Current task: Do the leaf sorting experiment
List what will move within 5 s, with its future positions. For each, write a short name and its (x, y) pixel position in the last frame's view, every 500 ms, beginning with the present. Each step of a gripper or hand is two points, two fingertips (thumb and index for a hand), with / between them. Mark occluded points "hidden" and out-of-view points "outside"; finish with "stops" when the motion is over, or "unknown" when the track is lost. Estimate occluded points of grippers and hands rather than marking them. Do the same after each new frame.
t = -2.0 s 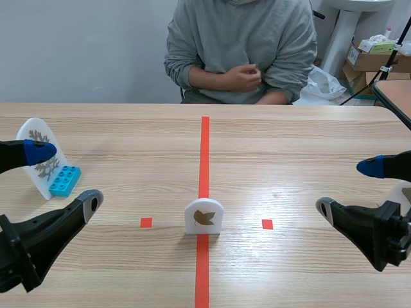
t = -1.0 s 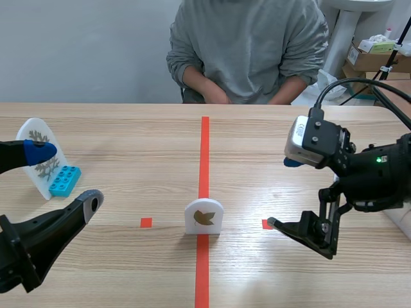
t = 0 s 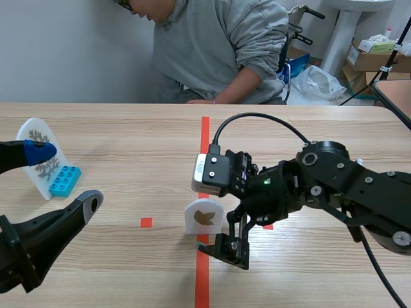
white plaque with lobed leaf: (204, 217) (204, 217) (204, 217) (203, 219) (205, 208) (241, 204) (284, 203) (333, 204) (376, 211) (383, 216) (385, 217)
robot's right gripper: (198, 242)/(207, 190) (193, 247)/(203, 195) (196, 234)/(202, 205) (199, 221)/(199, 217) (201, 213)/(202, 210) (225, 190)/(227, 188) (269, 188)/(272, 187) (329, 197)/(331, 196) (375, 202)/(378, 201) (373, 207)/(391, 206) (363, 207)/(400, 206)

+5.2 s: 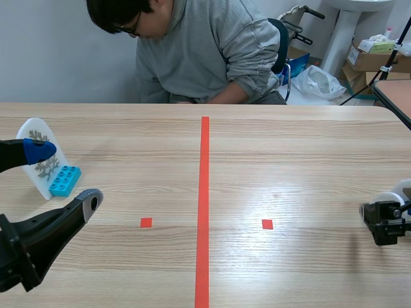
white plaque with small round leaf: hidden hidden hidden hidden hidden hidden hidden (238, 101) (211, 183) (200, 219) (200, 220)
hand on the left: outside outside outside outside outside outside outside (240, 99)/(235, 109) (225, 177)/(198, 184) (222, 188)/(190, 194) (232, 98)/(216, 105)
robot's left gripper: (56, 151)/(97, 188) (56, 151)/(97, 188) (56, 151)/(97, 188) (56, 151)/(97, 188) (51, 144)/(92, 172) (48, 141)/(88, 164) (48, 141)/(88, 164) (48, 141)/(88, 164) (48, 141)/(88, 165) (52, 150)/(92, 175) (52, 150)/(92, 175)
robot's right gripper: (363, 205)/(400, 203) (347, 183)/(382, 173) (335, 174)/(365, 146) (322, 168)/(354, 134) (322, 205)/(353, 173) (336, 195)/(363, 169) (336, 194)/(363, 169) (338, 199)/(365, 174) stops

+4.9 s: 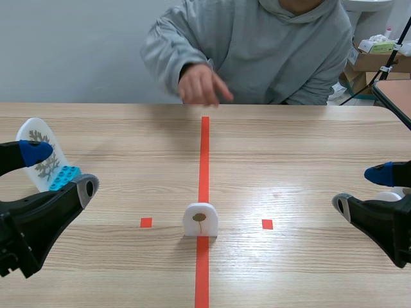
robot's right gripper: (339, 199)/(365, 175) (339, 199)/(365, 175) (339, 199)/(365, 175) (339, 198)/(365, 174) (339, 198)/(365, 174) (339, 178)/(366, 152) (286, 194)/(306, 154) (247, 218)/(256, 174) (205, 240)/(213, 194) (190, 246)/(200, 203) (190, 233)/(195, 211)

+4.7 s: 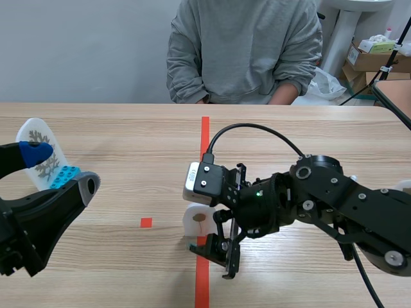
white plaque with small round leaf: (200, 220) (200, 221) (199, 224) (207, 220) (253, 217) (298, 214) (336, 211) (344, 213) (349, 214) stops
robot's right gripper: (190, 243)/(199, 205) (191, 229)/(194, 215) (192, 224)/(193, 220) (194, 207)/(195, 203) (235, 185)/(237, 183) (295, 182)/(297, 181) (336, 198)/(338, 198) (343, 199)/(347, 199) (336, 202)/(354, 201) (332, 183)/(351, 181) (320, 169)/(354, 151)

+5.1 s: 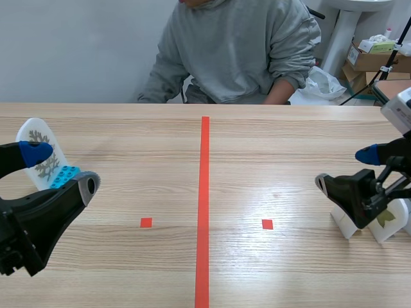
white plaque with brown fern leaf: hidden hidden hidden hidden hidden hidden hidden hidden (209, 141) (205, 207) (204, 207)
hand on the left: outside outside outside outside outside outside outside (230, 100)/(229, 108) (212, 149)/(193, 162) (223, 205)/(187, 214) (223, 210)/(182, 194)
robot's right gripper: (320, 178)/(355, 155) (344, 177)/(383, 149) (343, 164)/(383, 136) (343, 157)/(383, 129) (342, 149)/(382, 123) stops

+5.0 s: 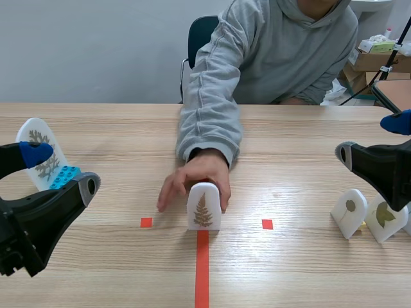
hand on the left: (223, 210)/(182, 194) (240, 102)/(231, 108) outside outside outside outside outside outside outside outside outside
robot's left gripper: (53, 150)/(93, 173) (53, 150)/(93, 173) (52, 150)/(93, 172) (52, 150)/(93, 172) (53, 145)/(92, 168) (101, 180)/(125, 221) (130, 190)/(149, 227) (170, 197)/(186, 224) (187, 200)/(206, 225) (201, 198)/(221, 222) (207, 200)/(223, 219)

